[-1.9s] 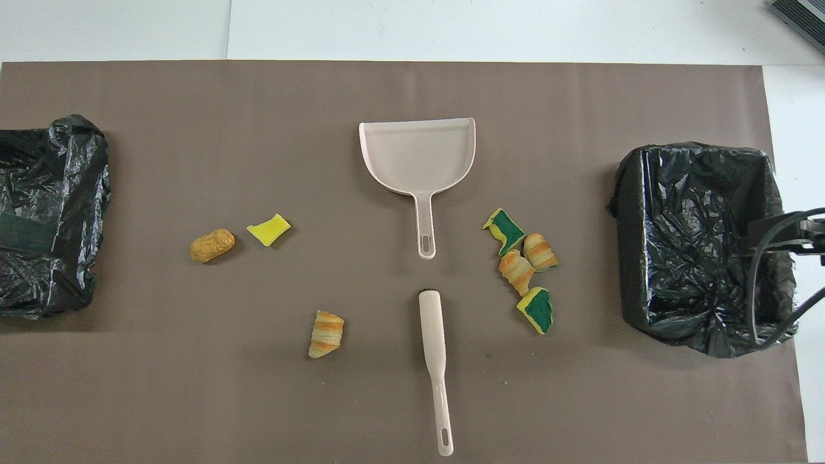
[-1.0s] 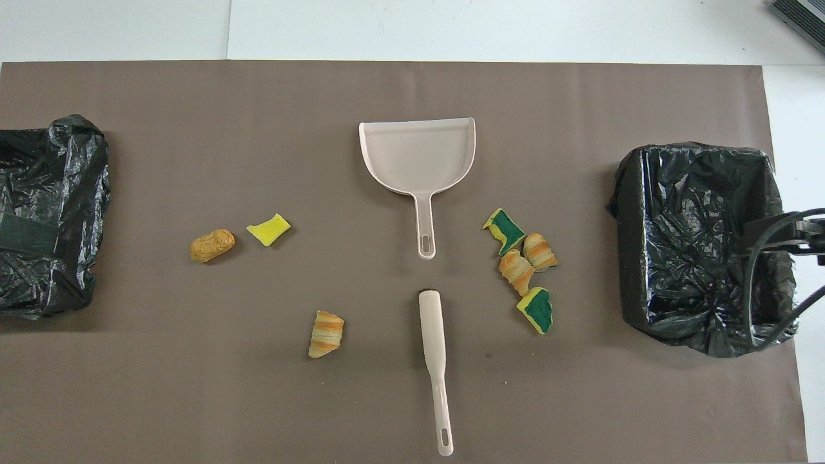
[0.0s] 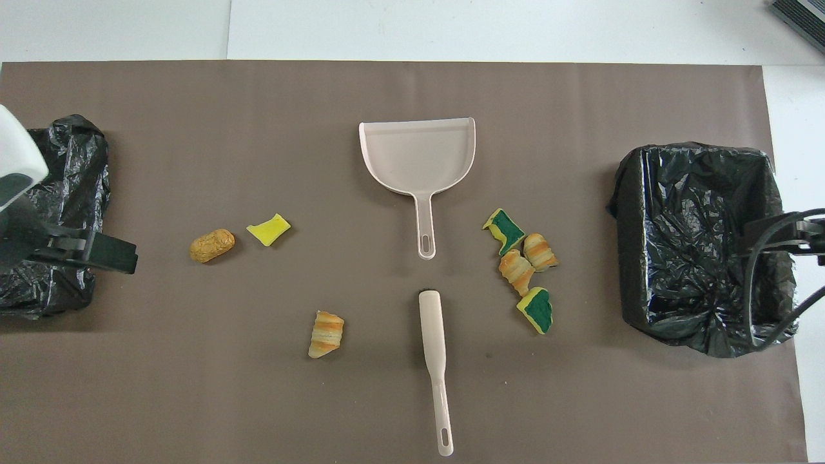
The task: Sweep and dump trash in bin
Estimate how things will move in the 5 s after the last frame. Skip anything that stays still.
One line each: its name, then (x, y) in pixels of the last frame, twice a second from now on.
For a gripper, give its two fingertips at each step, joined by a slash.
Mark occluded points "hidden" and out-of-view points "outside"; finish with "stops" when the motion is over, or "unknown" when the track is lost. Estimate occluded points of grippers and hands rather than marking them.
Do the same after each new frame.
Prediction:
beige hand brush: (436, 369) (436, 369) (436, 369) (436, 369) (436, 369) (436, 369) (428, 370) (368, 391) (315, 384) (278, 327) (239, 270)
robot's left gripper: (125, 262)/(43, 253) (297, 301)/(229, 293) (423, 365)/(364, 361) (467, 396)/(416, 392) (463, 406)/(415, 401) (455, 405)/(426, 403) (439, 402)/(425, 401) (366, 430)/(352, 426) (309, 426)/(295, 421) (266, 356)/(251, 353) (238, 308)/(222, 306)
robot's right gripper: (820, 256)/(744, 247) (820, 256)/(744, 247) (819, 256)/(744, 247) (819, 256)/(744, 247) (820, 256)/(745, 247) (814, 254)/(739, 246) (704, 217)/(635, 212) (621, 192)/(562, 188) (560, 195)/(505, 185) (547, 198)/(493, 186) (490, 214)/(439, 201)

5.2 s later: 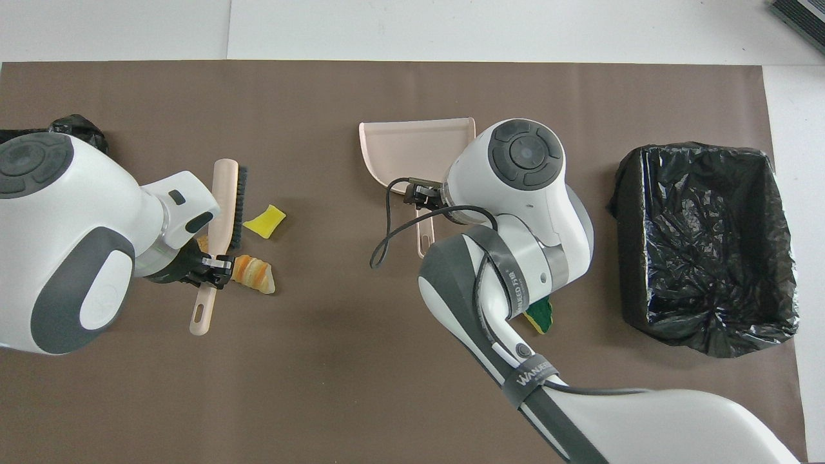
beige dustpan: (418, 168) (418, 168) (419, 168) (429, 169) (427, 174) (425, 205) (411, 256) (396, 278) (389, 284) stops
beige hand brush: (218, 242) (187, 219) (143, 227) (137, 249) (139, 263) (144, 269) (149, 272) (173, 273) (254, 291) (325, 308) (335, 287)
yellow sponge piece: (266, 222) (266, 222) (266, 222) (266, 222) (266, 222) (266, 222) (266, 222) (266, 222) (300, 213) (329, 206) (329, 206)
brown nugget: (213, 245) (213, 245) (213, 245) (213, 245) (213, 245) (213, 245) (213, 245) (219, 244) (293, 253) (368, 269) (403, 283)
striped croissant piece: (251, 273) (251, 273) (251, 273) (251, 273) (251, 273) (251, 273) (251, 273) (251, 273) (294, 293) (350, 309) (386, 307)
robot's left gripper: (219, 282)/(203, 281) (194, 253)/(178, 255) (152, 259)/(136, 263) (147, 285)/(131, 288) (149, 294)/(133, 298) (151, 301)/(136, 304) (154, 304)/(139, 307) (174, 305)/(159, 306) (248, 316)/(234, 314) (340, 362)/(327, 358) (333, 325)/(319, 321)
robot's right gripper: (471, 216)/(422, 204) (452, 225)/(405, 218) (439, 225)/(414, 222) (434, 224)/(417, 222) (437, 224)/(420, 222) (469, 255)/(452, 262) (476, 273)/(469, 289) (461, 285)/(457, 302) (454, 291)/(450, 308) (458, 297)/(454, 314) (458, 297)/(454, 314)

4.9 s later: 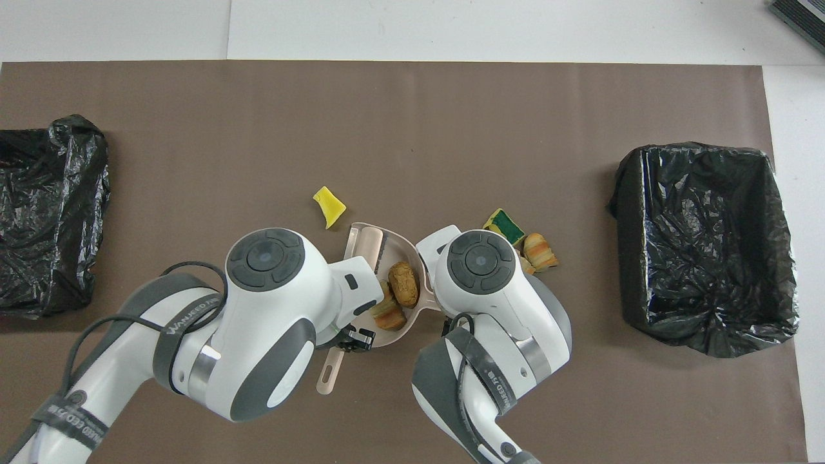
beige dustpan: (387, 287) (387, 287) (385, 284) (384, 282) (384, 282) (385, 276) (403, 251) (430, 223) (441, 213) stops
beige hand brush: (352, 307) (294, 242) (285, 235) (286, 244) (310, 280) (297, 224) (292, 138) (309, 103) (328, 112) (333, 143) (335, 163)
yellow sponge piece: (329, 206) (329, 207) (332, 212) (343, 194) (373, 117) (382, 106) (382, 106) (382, 106) (383, 116) (385, 139) (385, 142)
brown nugget: (404, 284) (402, 282) (401, 280) (401, 278) (401, 278) (402, 274) (421, 252) (449, 227) (460, 218) stops
striped croissant piece: (387, 308) (384, 305) (383, 303) (383, 302) (383, 302) (382, 295) (396, 269) (421, 242) (432, 232) stops
robot's left gripper: (350, 346)/(336, 342) (277, 277)/(265, 270) (241, 230)/(231, 221) (261, 274)/(252, 264) (292, 324)/(283, 314) (270, 254)/(260, 245) (257, 156)/(249, 143) (283, 115)/(277, 101) (293, 110)/(289, 97) (306, 150)/(301, 137) (311, 201)/(304, 189)
robot's right gripper: (458, 297)/(454, 314) (458, 297)/(453, 314) (456, 294)/(451, 310) (456, 294)/(451, 310) (455, 294)/(451, 310) (455, 294)/(451, 310) (460, 283)/(451, 298) (501, 256)/(490, 269) (507, 248)/(496, 261) stops

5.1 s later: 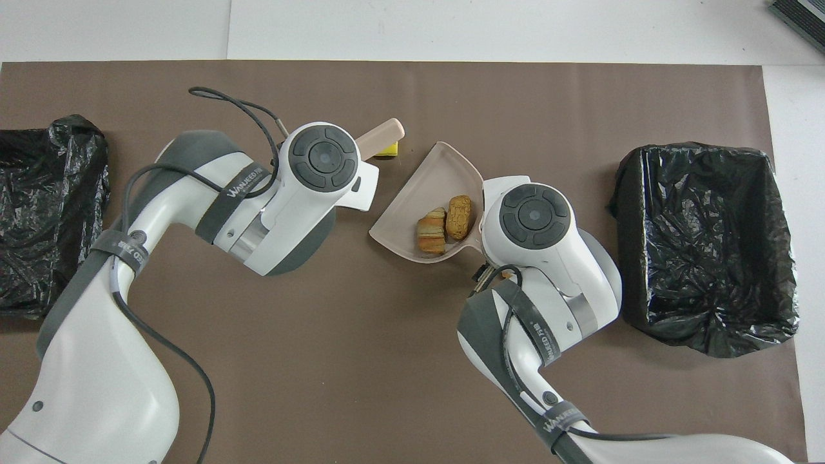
beige dustpan: (441, 213) (428, 220) (428, 230) (429, 245) (429, 246) (429, 246) (432, 246) stops
beige hand brush: (335, 166) (326, 127) (327, 162) (329, 210) (360, 239) (372, 224) (367, 225) (326, 245) (340, 286) (373, 289) (366, 291)
yellow sponge piece: (385, 142) (385, 142) (386, 169) (388, 213) hidden hidden hidden (392, 232) (389, 236) (423, 235) (418, 235)
brown nugget: (460, 218) (447, 224) (449, 233) (451, 248) stops
striped croissant piece: (432, 232) (420, 241) (422, 250) (424, 265) (425, 269) (423, 271) (430, 271) (429, 275) (428, 281) (432, 280) (432, 275)
robot's left gripper: (305, 186)/(298, 173) (303, 141)/(297, 129) (314, 166)/(309, 153) (297, 213)/(294, 200) (329, 254)/(326, 240) (346, 250)/(338, 238) (345, 261)/(335, 251) (309, 278)/(296, 271) (326, 315)/(313, 308) (360, 320)/(348, 313) (350, 325)/(337, 318)
robot's right gripper: (505, 249)/(494, 262) (495, 253)/(486, 267) (496, 259)/(487, 274) (502, 274)/(493, 289) (500, 275)/(492, 290) (500, 275)/(492, 290) (505, 269)/(498, 285) stops

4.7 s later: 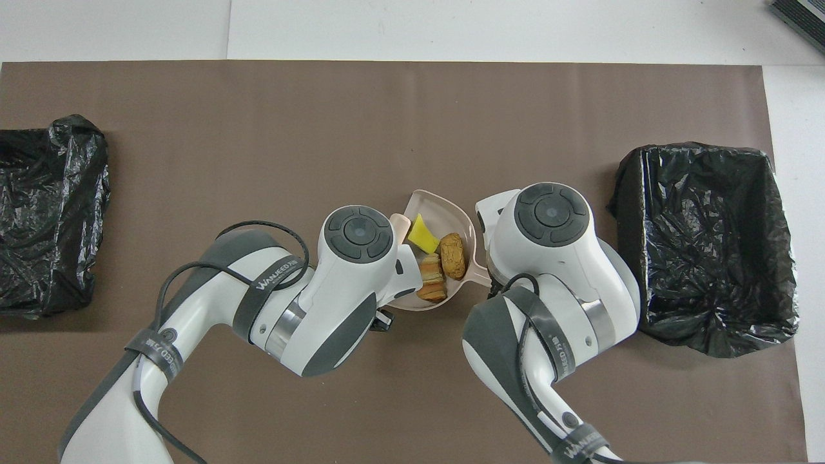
beige dustpan: (432, 253) (438, 248) (434, 236) (449, 226) (447, 218) (416, 217) (416, 217) (416, 217) (418, 213) (443, 184) (586, 175)
beige hand brush: (370, 287) (364, 293) (351, 319) (380, 363) (402, 402) (406, 421) stops
yellow sponge piece: (421, 235) (416, 235) (413, 223) (428, 212) (428, 203) (399, 199) (400, 198) (400, 199) (397, 199) (418, 170) (556, 161)
brown nugget: (452, 256) (455, 249) (450, 237) (465, 227) (465, 219) (436, 218) (436, 218) (436, 218) (436, 215) (461, 189) (602, 183)
striped croissant piece: (431, 278) (433, 272) (428, 259) (443, 248) (442, 240) (411, 238) (411, 238) (411, 239) (412, 236) (434, 211) (569, 207)
robot's left gripper: (358, 319)/(345, 313) (345, 326)/(332, 319) (322, 337)/(307, 332) (367, 409)/(351, 407) (413, 455)/(398, 455) outside outside (419, 459)/(391, 462) (403, 395)/(350, 397) (320, 289)/(260, 291) (209, 248)/(139, 241)
robot's right gripper: (505, 275)/(498, 290) (508, 268)/(502, 284) (503, 253)/(496, 269) (529, 231)/(521, 247) (513, 230)/(506, 245) (486, 237)/(479, 252) (495, 224)/(478, 264) (494, 230)/(481, 267) (488, 240)/(483, 254) (518, 215)/(510, 230) (671, 204)/(663, 221)

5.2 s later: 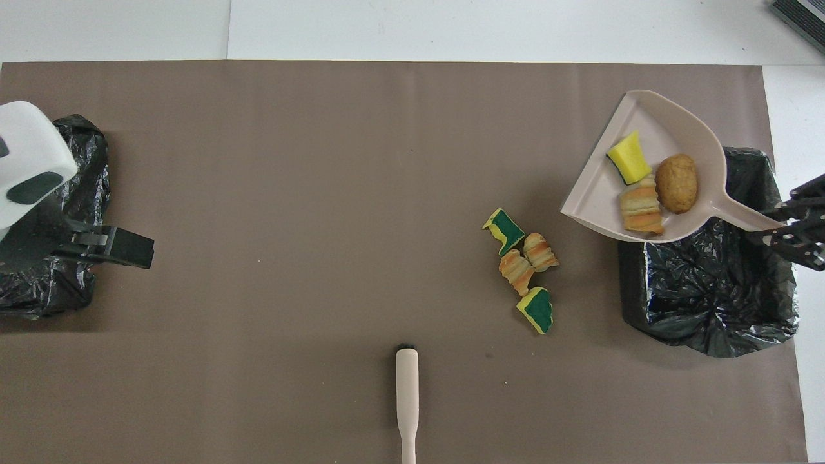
beige dustpan: (663, 173) (766, 226) (784, 242) (795, 249) (783, 243) (692, 217) (603, 197) (583, 197) (563, 197) (524, 182) (436, 209)
yellow sponge piece: (629, 159) (738, 209) (726, 226) (696, 230) hidden hidden (703, 220) hidden hidden hidden (703, 220)
brown nugget: (677, 183) (790, 231) (770, 240) (720, 252) hidden hidden (703, 259) hidden hidden hidden (703, 259)
striped croissant piece: (641, 208) (756, 258) (742, 269) (687, 273) (671, 275) (670, 275) (670, 275) hidden hidden hidden (670, 275)
robot's left gripper: (145, 257)/(66, 249) (93, 264)/(10, 255) (75, 258)/outside (59, 258)/outside (45, 258)/outside (62, 260)/outside (62, 252)/outside (51, 251)/outside stops
robot's right gripper: (760, 219)/(752, 236) outside outside outside outside (820, 229)/(813, 253) (668, 255)/(650, 271) (668, 255)/(650, 271) (636, 261)/(617, 275) (587, 227)/(570, 240) (458, 273)/(439, 276)

